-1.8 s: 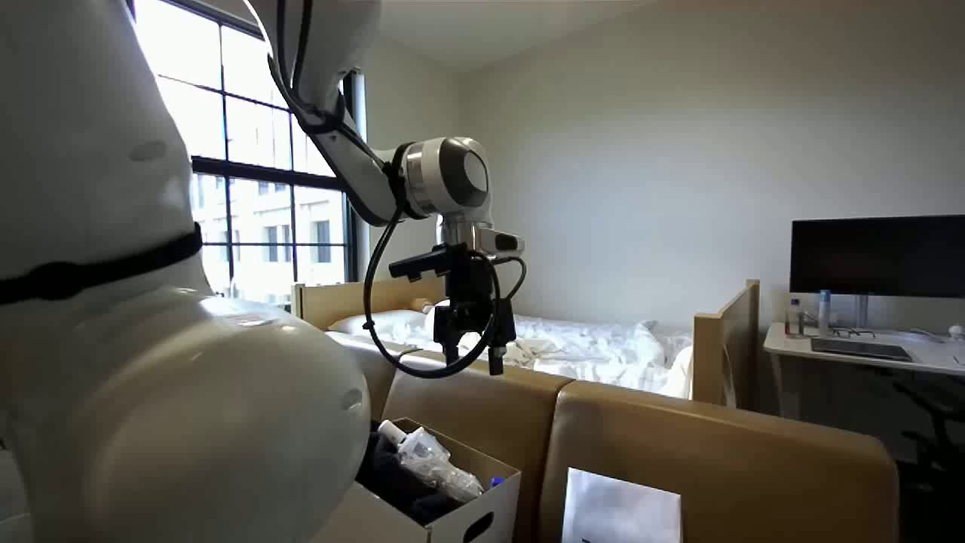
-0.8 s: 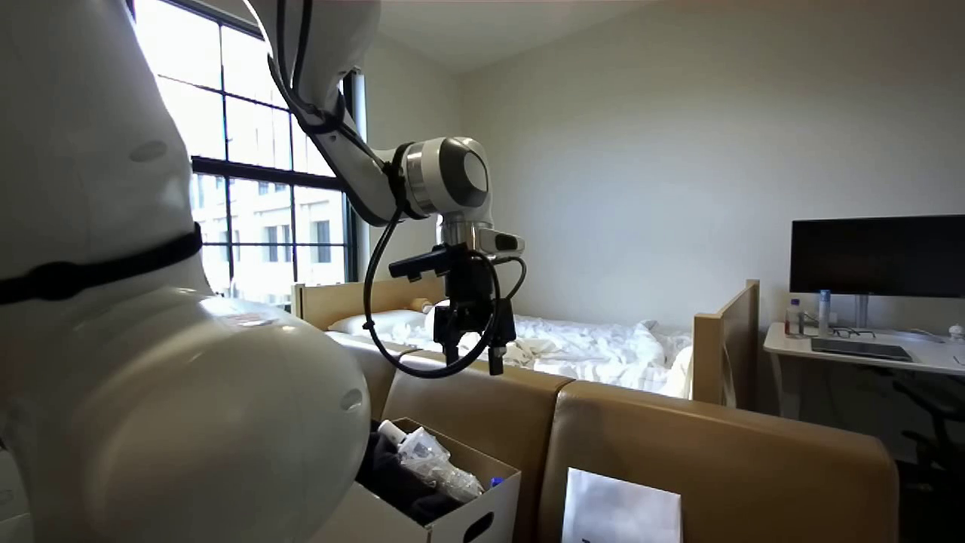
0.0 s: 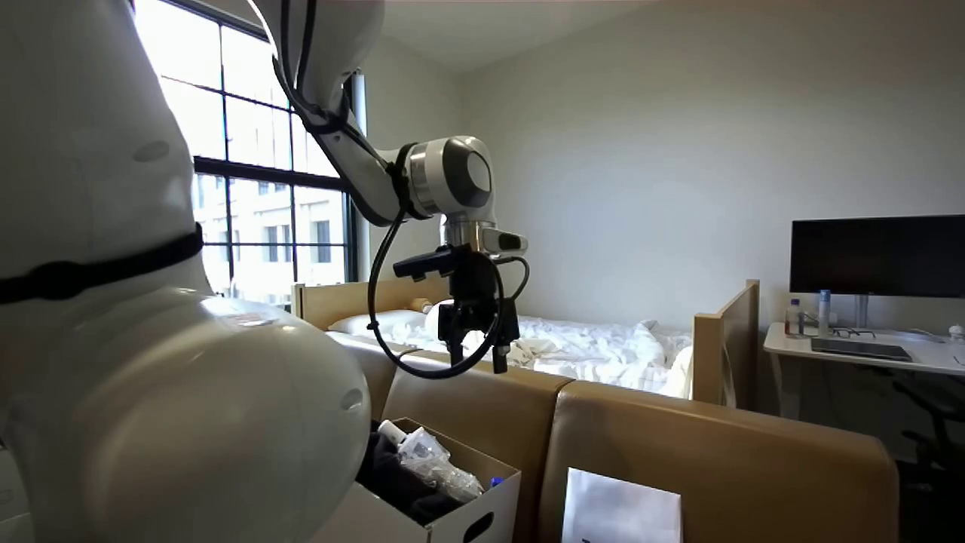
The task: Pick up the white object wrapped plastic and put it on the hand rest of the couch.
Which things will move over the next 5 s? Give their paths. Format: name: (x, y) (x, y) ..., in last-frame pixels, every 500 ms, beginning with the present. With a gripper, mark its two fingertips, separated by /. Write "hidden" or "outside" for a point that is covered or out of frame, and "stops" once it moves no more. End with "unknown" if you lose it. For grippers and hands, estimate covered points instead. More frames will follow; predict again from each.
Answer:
white object wrapped in plastic: (431, 460) (431, 460) (431, 460) (431, 460) (431, 460) (433, 465) (430, 468) (436, 446) (448, 418) (503, 387) (548, 398)
gripper: (499, 374)/(460, 371) (490, 387)/(462, 378) (456, 390)/(450, 373) (408, 415)/(412, 399) (420, 455)/(427, 437) (419, 480)/(430, 459) (420, 481)/(428, 466) (415, 469)/(420, 458) (439, 420)/(440, 413) (501, 381)/(500, 376) (546, 394)/(542, 389)

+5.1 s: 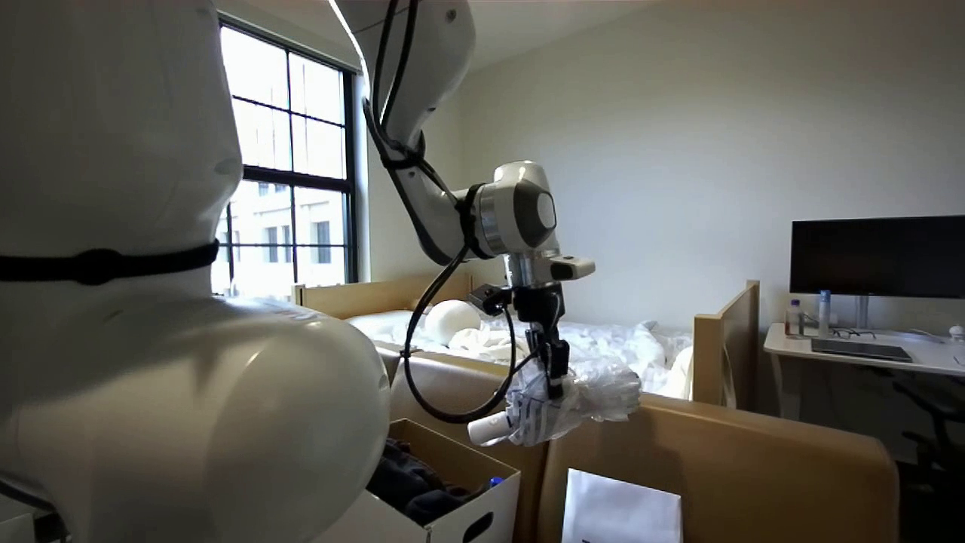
white object wrapped in plastic: (559, 403) (593, 394) (635, 390) (747, 420) (870, 466) (903, 499) (927, 520) (943, 530) (911, 518) (865, 482) (841, 507)
gripper: (557, 399)/(551, 394) (602, 378)/(594, 374) (640, 379)/(631, 376) (754, 404)/(738, 400) (880, 430)/(858, 425) (894, 450)/(870, 445) outside/(955, 535) outside (939, 504)/(920, 500) (865, 442)/(851, 441) (857, 479)/(843, 477)

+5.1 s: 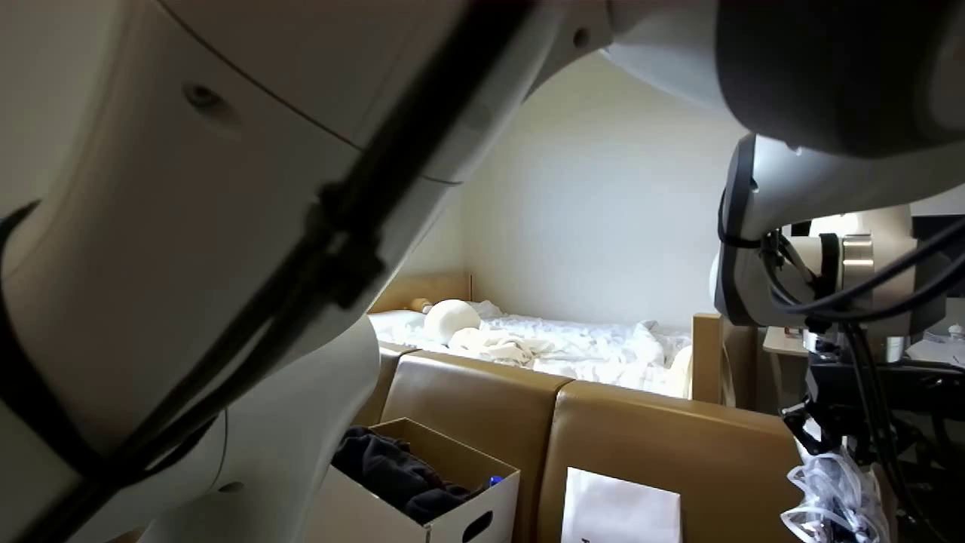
white object wrapped in plastic: (838, 511) (865, 533) hidden hidden hidden hidden hidden hidden hidden hidden hidden
gripper: (851, 485)/(837, 483) (872, 514)/(859, 514) outside outside outside outside outside outside outside outside outside

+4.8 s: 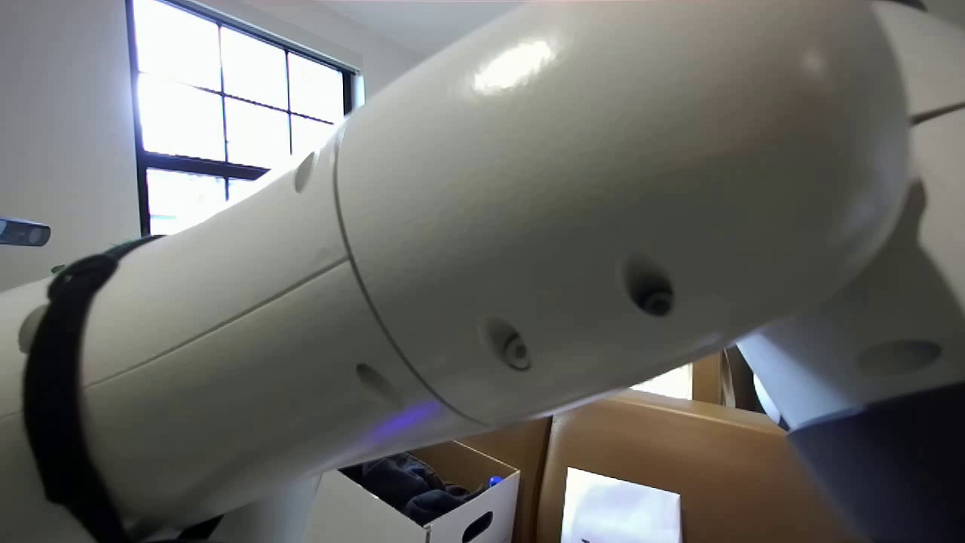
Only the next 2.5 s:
gripper: outside outside (879, 515)/(801, 519) (753, 460)/(695, 463) (707, 412)/(655, 420) (673, 336)/(629, 348)

